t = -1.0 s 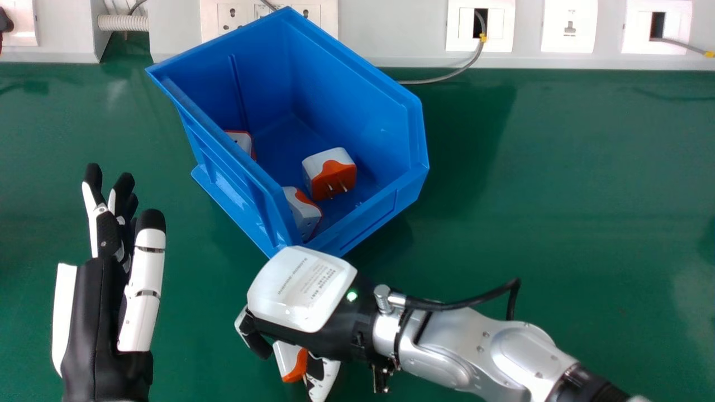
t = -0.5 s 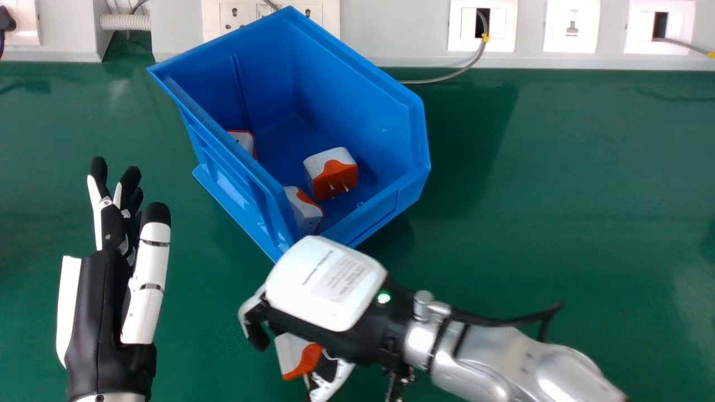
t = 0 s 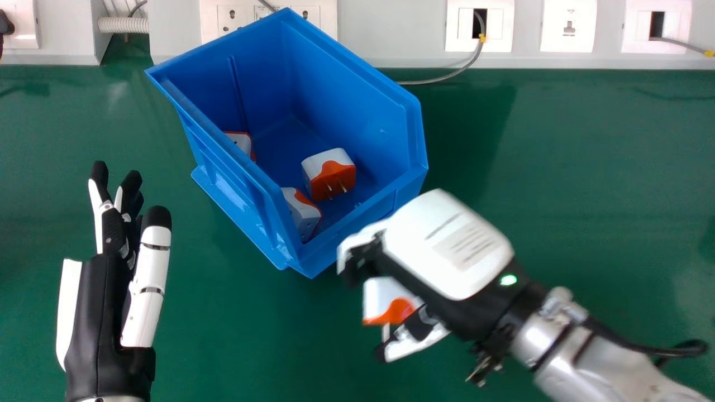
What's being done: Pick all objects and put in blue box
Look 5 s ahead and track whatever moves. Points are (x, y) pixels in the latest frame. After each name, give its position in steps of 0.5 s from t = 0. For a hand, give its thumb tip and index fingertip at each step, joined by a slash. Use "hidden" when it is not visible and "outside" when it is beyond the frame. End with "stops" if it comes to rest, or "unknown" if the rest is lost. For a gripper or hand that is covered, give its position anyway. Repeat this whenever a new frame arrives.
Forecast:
white and orange plug adapter: (389, 301) (392, 204) (349, 146) (322, 128) (312, 130) (306, 133) (313, 141) (319, 148) (324, 155) stops
white and orange plug adapter: (330, 173) (330, 173) (330, 173) (330, 173) (330, 172) (331, 171) (339, 172) (348, 173) (354, 174) stops
left robot hand: (159, 211)/(99, 165) (160, 212)/(100, 166) (159, 215)/(101, 169) (161, 218)/(103, 172) (165, 220)/(106, 175) (167, 222)/(109, 176) (166, 219)/(108, 173) (165, 216)/(107, 171) (163, 214)/(105, 168) (157, 214)/(98, 168) (141, 218)/(84, 172)
right robot hand: (411, 322)/(353, 279) (409, 230)/(360, 182) (363, 167)/(323, 130) (334, 144)/(299, 113) (322, 145)/(290, 114) (313, 146)/(285, 107) (311, 147)/(294, 72) (310, 149)/(304, 38) (327, 165)/(336, 29) (414, 235)/(460, 124) (488, 238)/(540, 156)

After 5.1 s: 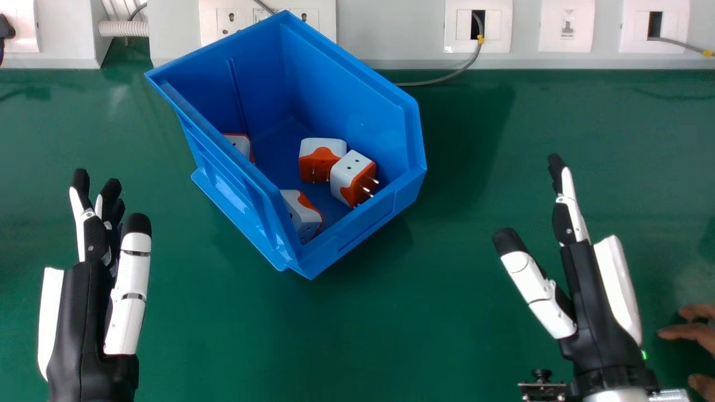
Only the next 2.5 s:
left robot hand: (137, 219)/(80, 173) (132, 221)/(74, 176) (135, 217)/(78, 171) (129, 197)/(77, 151) (128, 193)/(76, 146) (129, 200)/(77, 154)
right robot hand: (503, 236)/(554, 160) (537, 219)/(587, 153) (537, 218)/(586, 156) (543, 205)/(591, 147) (552, 202)/(600, 145) (557, 201)/(606, 145)
human hand: (692, 381)/(660, 333) (694, 383)/(663, 335) (692, 381)/(666, 307) stops

